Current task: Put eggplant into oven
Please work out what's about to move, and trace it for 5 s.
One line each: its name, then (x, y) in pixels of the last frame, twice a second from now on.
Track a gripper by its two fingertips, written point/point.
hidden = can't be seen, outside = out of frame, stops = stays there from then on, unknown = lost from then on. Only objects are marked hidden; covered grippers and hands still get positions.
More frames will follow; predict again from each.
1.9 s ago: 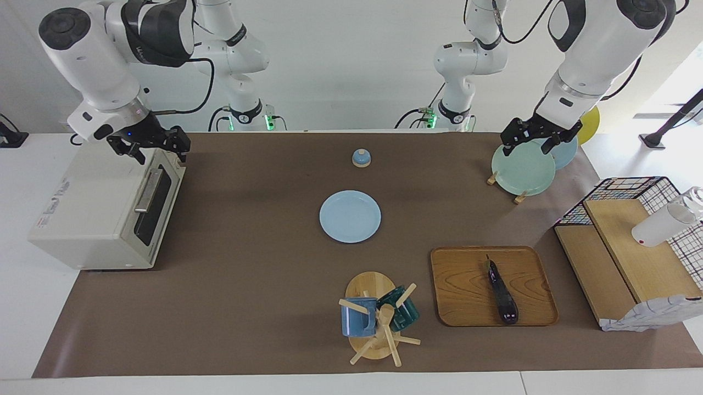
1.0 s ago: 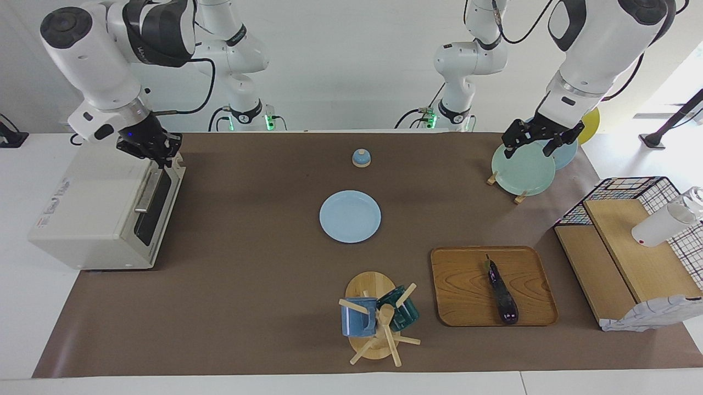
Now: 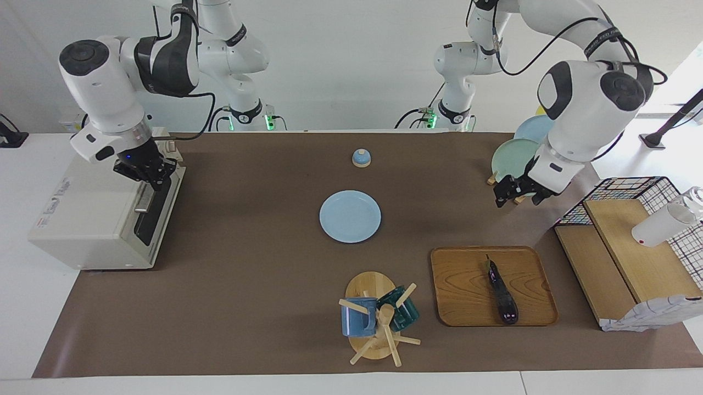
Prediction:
dark purple eggplant: (501, 292) (501, 292) (501, 292) (501, 292) (501, 292) (501, 292) (504, 284) (478, 229) (407, 203) (356, 202) (354, 210)
toaster oven door with glass window: (157, 207) (157, 207) (157, 207) (163, 208) (174, 211) (188, 218) stops
robot's left gripper: (501, 208)/(534, 206) (492, 265)/(523, 262) (491, 289)/(523, 286) (489, 288)/(519, 287) (488, 289)/(512, 289) (494, 288)/(505, 288) (495, 280)/(507, 280) (475, 223)/(487, 222) (394, 198)/(406, 198) (347, 202)/(358, 202) (345, 209)/(356, 208)
robot's right gripper: (156, 189)/(157, 189) (149, 190)/(150, 190) (149, 191)/(149, 191) (160, 193)/(161, 193) (196, 205)/(197, 205) (217, 221)/(218, 221) (222, 225)/(222, 225) (224, 227)/(224, 227) (227, 223)/(227, 223) (210, 208)/(214, 208) (196, 203)/(226, 201)

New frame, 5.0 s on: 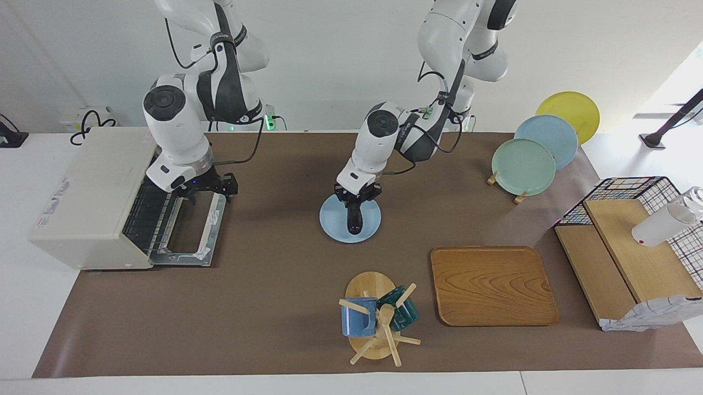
dark purple eggplant: (354, 211) (351, 215) (350, 215) (353, 214) (354, 214) (351, 214) (336, 215) (272, 221) (195, 214) (159, 214) (139, 213)
light blue plate: (350, 216) (350, 216) (350, 216) (350, 216) (350, 216) (348, 216) (337, 218) (272, 220) (197, 212) (165, 211) (148, 211)
robot's left gripper: (345, 209)/(356, 208) (343, 210)/(366, 209) (417, 200)/(448, 199) (493, 177)/(527, 175) (496, 152)/(532, 151) (493, 156)/(528, 155) (493, 152)/(529, 151) (491, 153)/(526, 153) (496, 153)/(532, 154) stops
robot's right gripper: (195, 203)/(227, 201) (197, 203)/(232, 200) (246, 202)/(279, 197) (343, 205)/(374, 201) (371, 220)/(387, 217) (369, 221)/(380, 219) (365, 212)/(366, 212) (310, 215)/(311, 215) (230, 209)/(231, 209) (180, 205)/(180, 205) (179, 206)/(182, 206)

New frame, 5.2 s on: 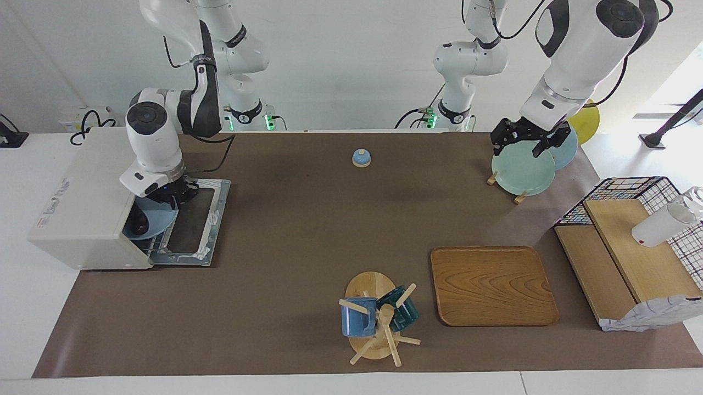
toaster oven door with glass window: (192, 222) (192, 222) (192, 222) (192, 222) (191, 220) (181, 214) (159, 207) stops
robot's right gripper: (173, 207)/(179, 207) (187, 209)/(195, 208) (229, 221)/(230, 221) (229, 225)/(230, 225) (224, 225)/(224, 225) (204, 216)/(204, 216) (151, 199)/(151, 199) (148, 172)/(151, 171) (142, 171)/(174, 168) (143, 162)/(185, 158) (143, 158)/(184, 155)

